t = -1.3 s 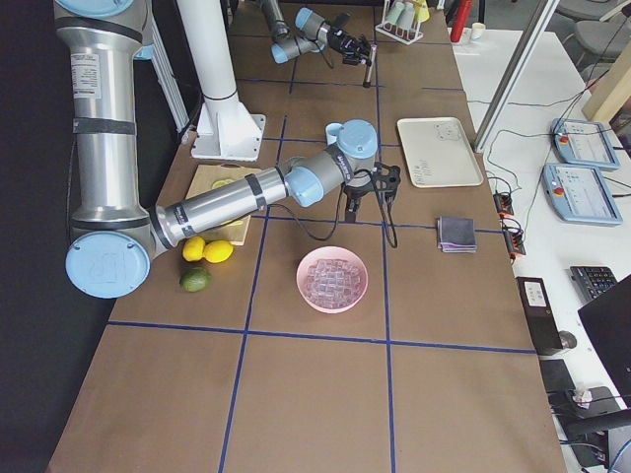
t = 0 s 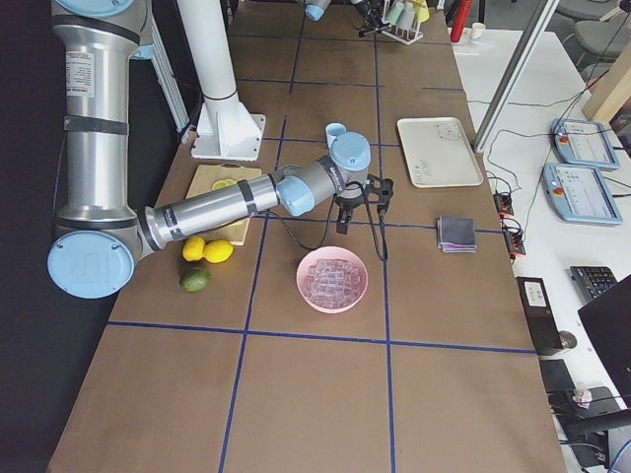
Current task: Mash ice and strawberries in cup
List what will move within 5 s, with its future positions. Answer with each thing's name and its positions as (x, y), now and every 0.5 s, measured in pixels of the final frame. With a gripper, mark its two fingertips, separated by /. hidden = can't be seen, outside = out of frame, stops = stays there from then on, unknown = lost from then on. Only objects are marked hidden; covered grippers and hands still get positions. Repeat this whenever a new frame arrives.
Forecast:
metal muddler rod: (374, 30) (359, 31) (349, 34) (347, 38) (345, 42) stops
robot's left gripper: (379, 30)/(376, 34) (358, 32)/(357, 36) (351, 38)/(349, 42) (347, 43)/(346, 46) (348, 46)/(348, 50) (348, 45)/(348, 50) (353, 35)/(352, 46) (358, 4)/(355, 14) outside outside outside
robot's right gripper: (351, 201)/(344, 229) (351, 200)/(344, 228) (351, 199)/(344, 227) (351, 199)/(344, 227) (351, 199)/(344, 227) (351, 199)/(344, 227) (354, 196)/(347, 224) (363, 206)/(359, 235) (370, 221)/(372, 253) (358, 255)/(362, 288) (339, 274)/(339, 308)

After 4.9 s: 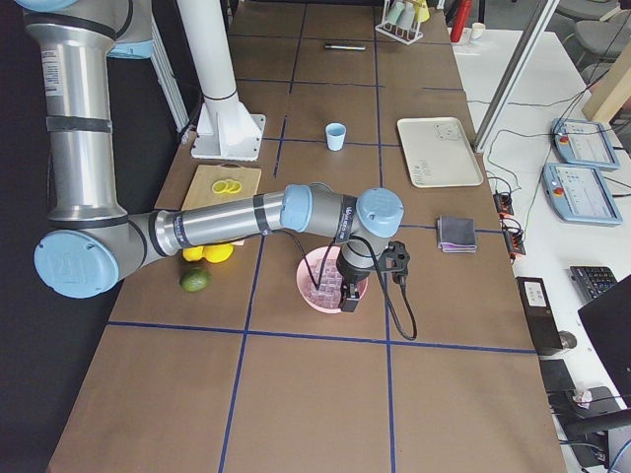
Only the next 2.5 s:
robot's right gripper: (342, 272)/(342, 305) (325, 283)/(323, 318) (316, 295)/(313, 330) (322, 293)/(321, 328) (326, 289)/(326, 324) (331, 289)/(332, 324)

